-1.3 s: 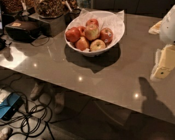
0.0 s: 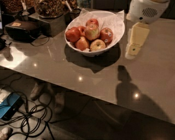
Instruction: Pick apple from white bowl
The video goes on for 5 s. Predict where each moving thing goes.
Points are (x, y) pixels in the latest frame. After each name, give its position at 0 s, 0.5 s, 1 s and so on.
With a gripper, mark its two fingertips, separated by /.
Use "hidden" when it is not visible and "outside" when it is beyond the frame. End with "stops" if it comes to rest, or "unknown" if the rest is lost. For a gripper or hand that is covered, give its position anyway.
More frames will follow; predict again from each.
yellow robot gripper: (130, 58)/(128, 56) (120, 51)/(119, 49) (110, 44)/(109, 43) (103, 40)/(103, 38) (100, 37)/(100, 35) (96, 35)/(96, 33) (93, 34)/(93, 32) (91, 35)/(91, 30) (89, 36)/(90, 25) (87, 38)/(89, 25) (88, 40)/(90, 27)

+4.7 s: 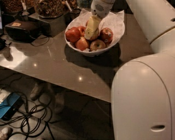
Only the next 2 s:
red-yellow apple: (92, 32) (92, 32) (92, 31) (91, 29) (91, 27)
yellow robot gripper: (87, 39)/(89, 25) (89, 41)/(91, 28) (90, 40)/(91, 29) (90, 39)/(91, 27) (89, 37)/(91, 26)

